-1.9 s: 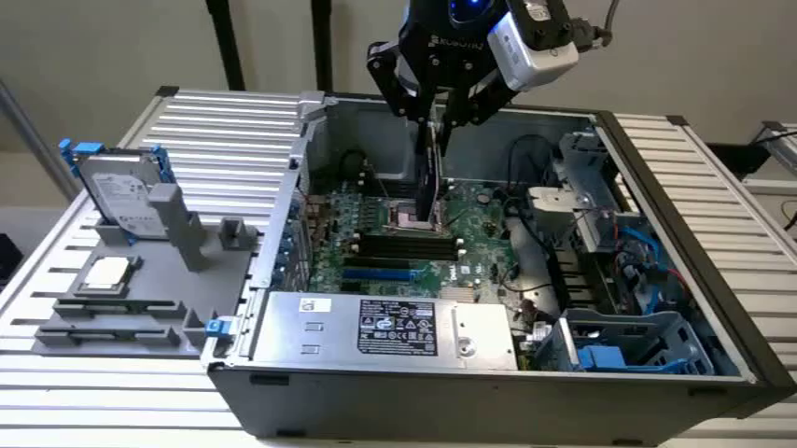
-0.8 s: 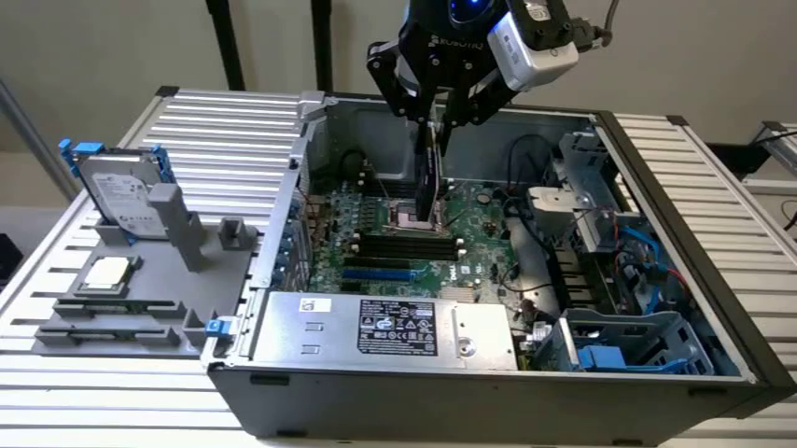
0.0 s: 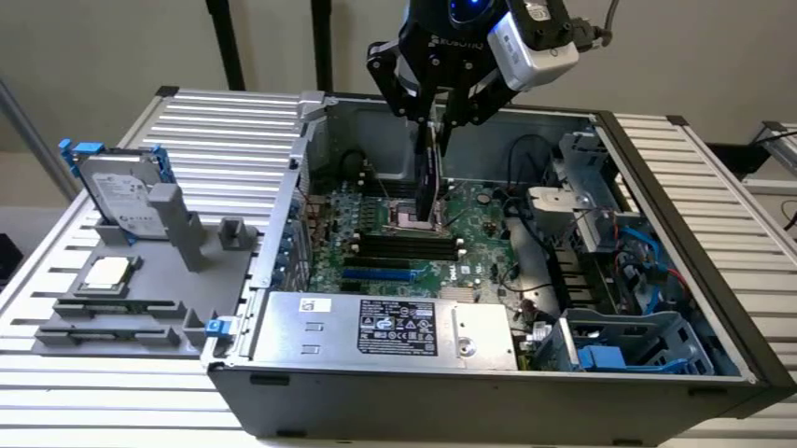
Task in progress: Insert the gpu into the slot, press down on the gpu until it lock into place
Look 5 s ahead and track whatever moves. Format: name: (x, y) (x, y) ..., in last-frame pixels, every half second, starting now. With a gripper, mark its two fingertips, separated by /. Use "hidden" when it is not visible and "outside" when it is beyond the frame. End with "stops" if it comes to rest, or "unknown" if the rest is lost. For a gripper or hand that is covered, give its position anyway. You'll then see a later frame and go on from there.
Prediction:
gripper: (436, 148)/(420, 146) (435, 148)/(419, 147) (434, 148)/(418, 148) (433, 148)/(417, 149) (432, 149)/(416, 151) (430, 151)/(416, 154) (430, 154)/(416, 158) (429, 157)/(416, 162) (427, 160)/(415, 166) stops

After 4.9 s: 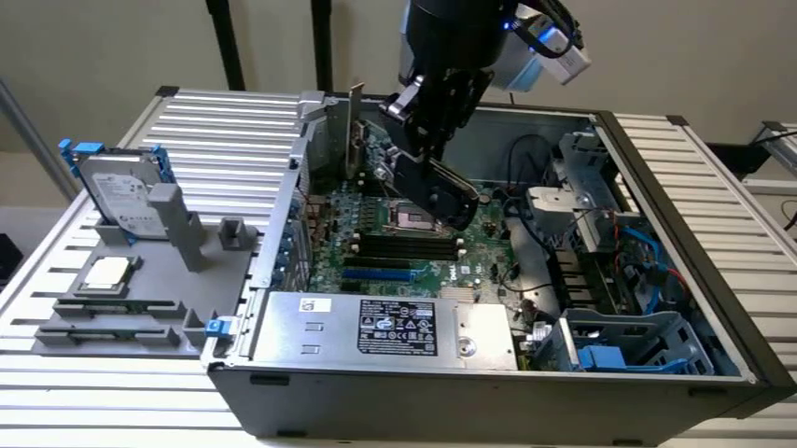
graphics card with black cooler: (413, 174) (413, 175) (412, 176) (411, 176) (410, 177) (408, 178) (408, 176) (407, 176) (405, 180) (404, 184) (403, 188)

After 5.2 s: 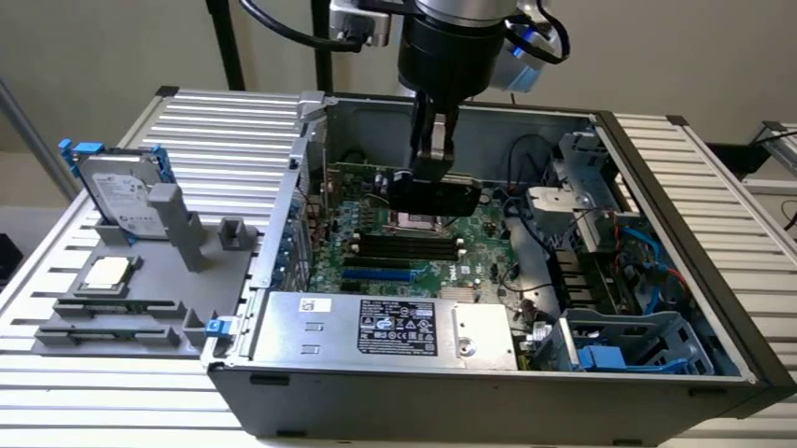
graphics card with black cooler: (402, 189) (400, 195) (398, 202) (395, 208) (393, 214) (389, 219) (386, 224) (385, 228) stops
gripper: (416, 176)/(417, 188) (415, 179)/(415, 191) (412, 187)/(412, 198) (409, 194)/(409, 206) (405, 202)/(405, 213) (400, 208)/(400, 220) (399, 213)/(398, 225) stops

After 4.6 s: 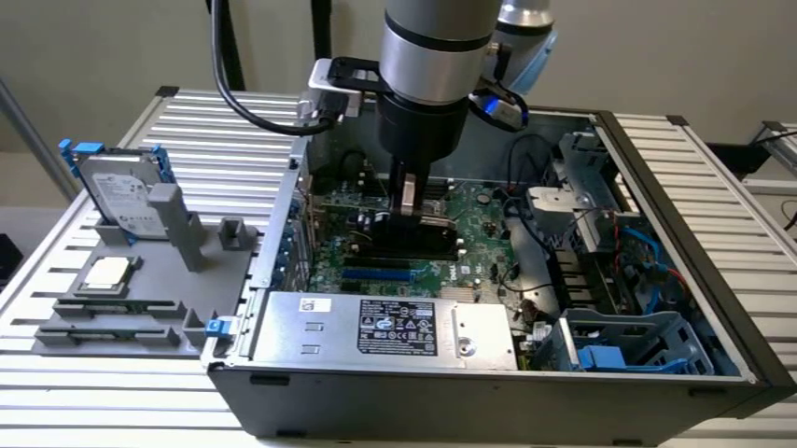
graphics card with black cooler: (385, 228) (384, 232) (383, 235) (382, 237) (380, 239) (379, 242) (378, 245) stops
gripper: (398, 216)/(397, 227) (397, 219)/(396, 230) (397, 222)/(396, 233) (395, 225)/(394, 236) (393, 227)/(392, 238) (392, 229)/(391, 240) (391, 232)/(391, 243) stops

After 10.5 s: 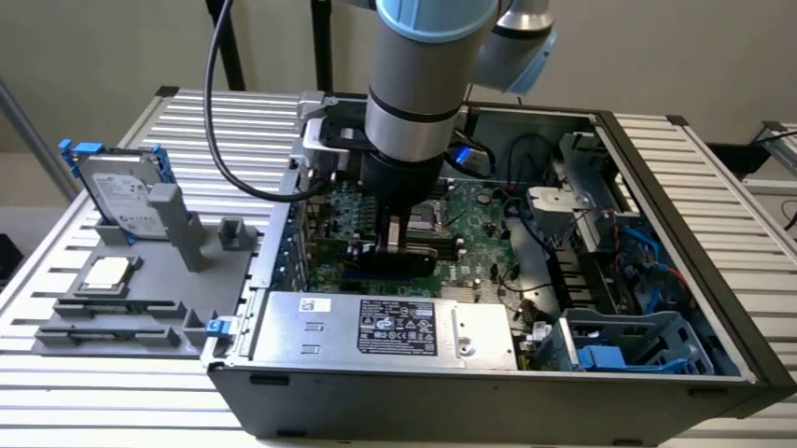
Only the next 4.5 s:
gripper: (384, 245)/(384, 256) (384, 245)/(383, 256) (383, 246)/(383, 257) (383, 247)/(383, 258) (383, 247)/(383, 258) (383, 248)/(383, 259) (383, 247)/(383, 260) (384, 235)/(384, 251) (383, 225)/(383, 238) (383, 231)/(383, 231)

